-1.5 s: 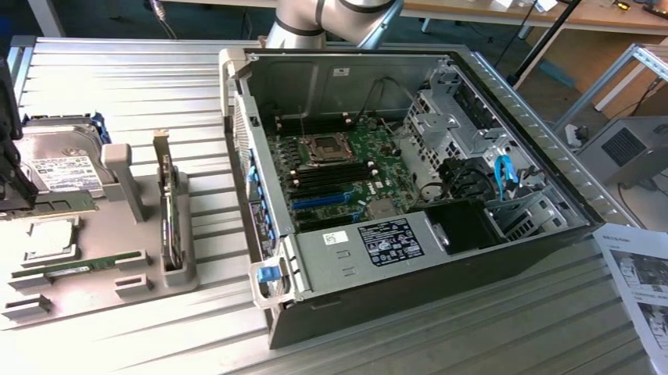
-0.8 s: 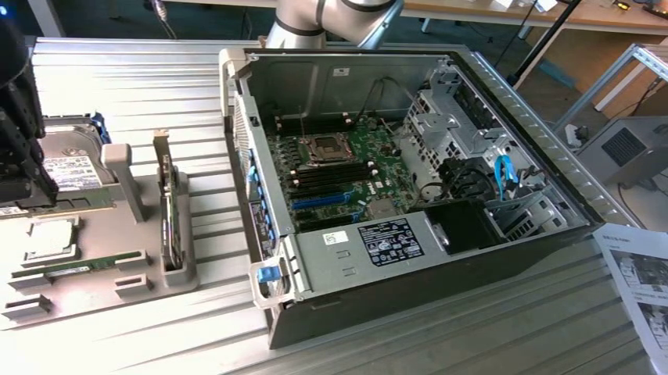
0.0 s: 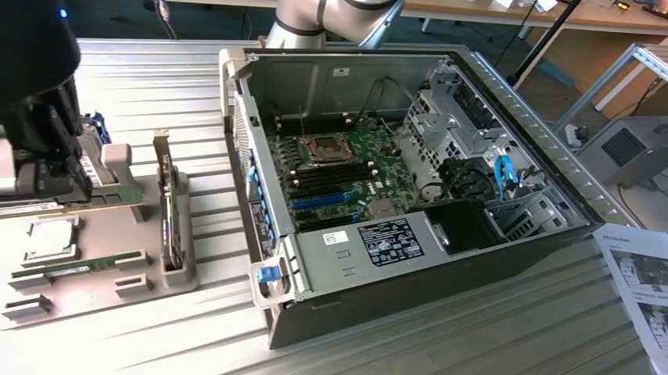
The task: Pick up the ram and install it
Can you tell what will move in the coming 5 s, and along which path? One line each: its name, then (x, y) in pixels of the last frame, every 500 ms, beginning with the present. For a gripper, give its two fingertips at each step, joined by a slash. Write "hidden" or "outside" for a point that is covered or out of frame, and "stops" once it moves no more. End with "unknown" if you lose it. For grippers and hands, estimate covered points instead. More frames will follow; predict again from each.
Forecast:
green RAM stick: (50, 202) (69, 199) (88, 197) (107, 194) (127, 193) (145, 191) (162, 189) (178, 186) (196, 185) (215, 184) (234, 181)
gripper: (84, 201)/(84, 202) (103, 198)/(103, 200) (124, 195)/(124, 196) (147, 191)/(147, 193) (164, 189)/(164, 191) (181, 186)/(182, 188) (196, 184)/(196, 186) (211, 182)/(211, 184) (228, 180)/(228, 181) (245, 177)/(245, 179) (264, 175)/(264, 176)

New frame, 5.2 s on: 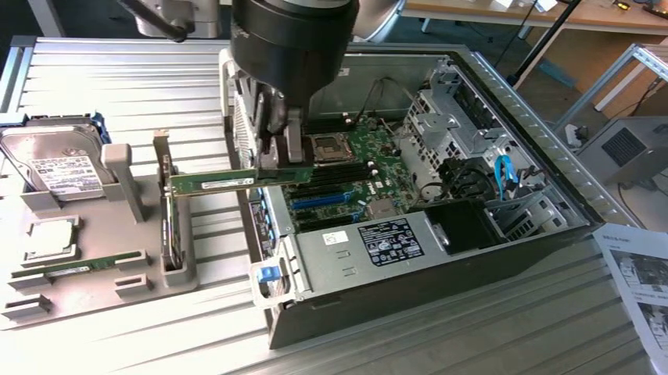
green RAM stick: (241, 180) (254, 178) (271, 176) (288, 174) (306, 172) (325, 169) (344, 166) (360, 164) (377, 162) stops
gripper: (271, 174)/(271, 175) (283, 172)/(284, 173) (298, 170)/(299, 171) (313, 168)/(314, 169) (330, 165)/(330, 167) (347, 163)/(348, 164) (367, 160)/(367, 161) (382, 158)/(383, 159) (397, 156)/(398, 157) (401, 155)/(401, 156) (398, 150)/(399, 151)

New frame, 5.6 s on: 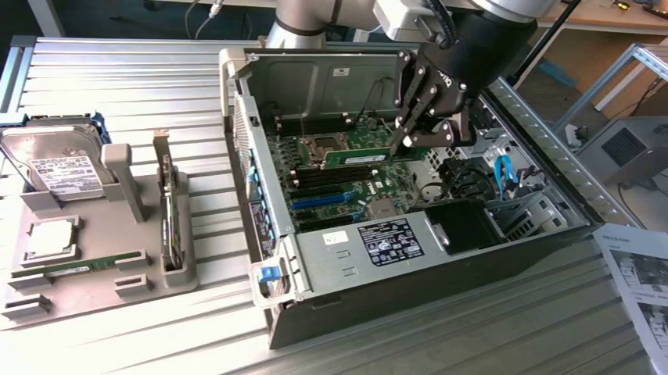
green RAM stick: (377, 155) (375, 150) (372, 146) (372, 144) (371, 144) (370, 145) (371, 143) (374, 141) (376, 138) (377, 134) (378, 131)
gripper: (397, 149)/(398, 150) (395, 145)/(395, 146) (391, 139)/(391, 140) (390, 139)/(391, 140) (390, 139)/(390, 140) (388, 139)/(389, 140) (390, 139)/(391, 140) (399, 138)/(400, 139) (398, 137)/(399, 138) (395, 129)/(395, 130) (395, 126)/(396, 127)

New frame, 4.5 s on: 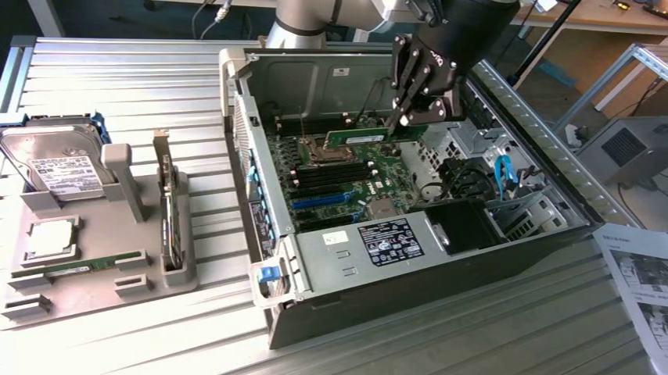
green RAM stick: (377, 134) (378, 131) (378, 126) (379, 123) (379, 122) (379, 122) (379, 121) (377, 119) (376, 117) stops
gripper: (395, 129)/(395, 130) (395, 126)/(396, 127) (395, 121)/(396, 122) (396, 116)/(396, 117) (395, 116)/(396, 117) (395, 116)/(396, 117) (395, 116)/(395, 117) (395, 116)/(395, 117) (392, 112)/(393, 113) (389, 108)/(390, 109) (388, 107)/(389, 108)

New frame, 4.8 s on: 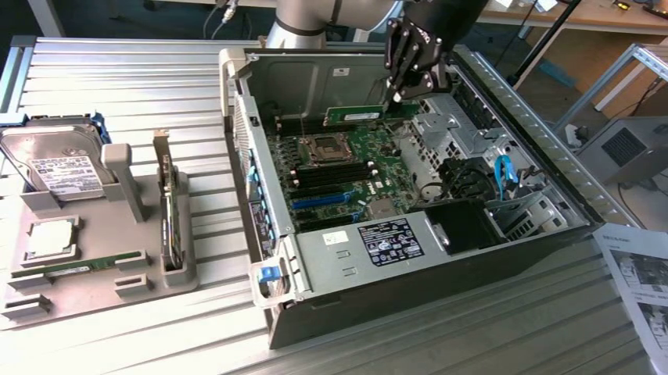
green RAM stick: (373, 114) (373, 113) (373, 112) (372, 113) (369, 117) (368, 123) (366, 128) (363, 135) (361, 139) stops
gripper: (388, 107)/(389, 108) (388, 107)/(389, 108) (388, 107)/(389, 108) (388, 107)/(389, 108) (386, 112)/(387, 113) (384, 118)/(385, 118) (382, 123)/(383, 124) (379, 130)/(380, 131) (377, 135)/(378, 136) stops

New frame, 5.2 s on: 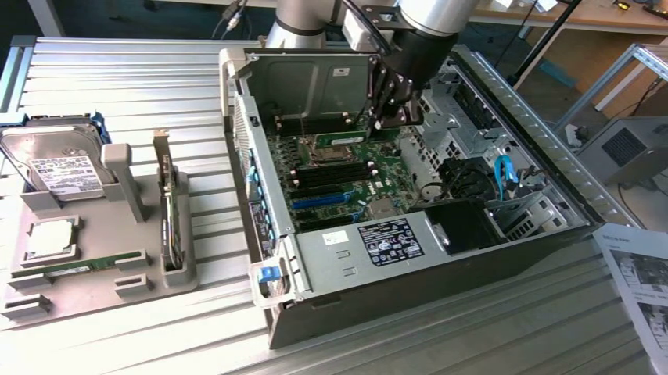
green RAM stick: (357, 138) (355, 137) (354, 137) (352, 137) (352, 139) (351, 140) (350, 142) (349, 145) (348, 148) stops
gripper: (372, 133)/(372, 134) (370, 132)/(371, 133) (368, 133)/(369, 133) (366, 134)/(367, 135) (366, 135)/(366, 136) (367, 136)/(367, 137) (366, 138)/(366, 139) (364, 142)/(364, 143) (363, 145)/(363, 146) stops

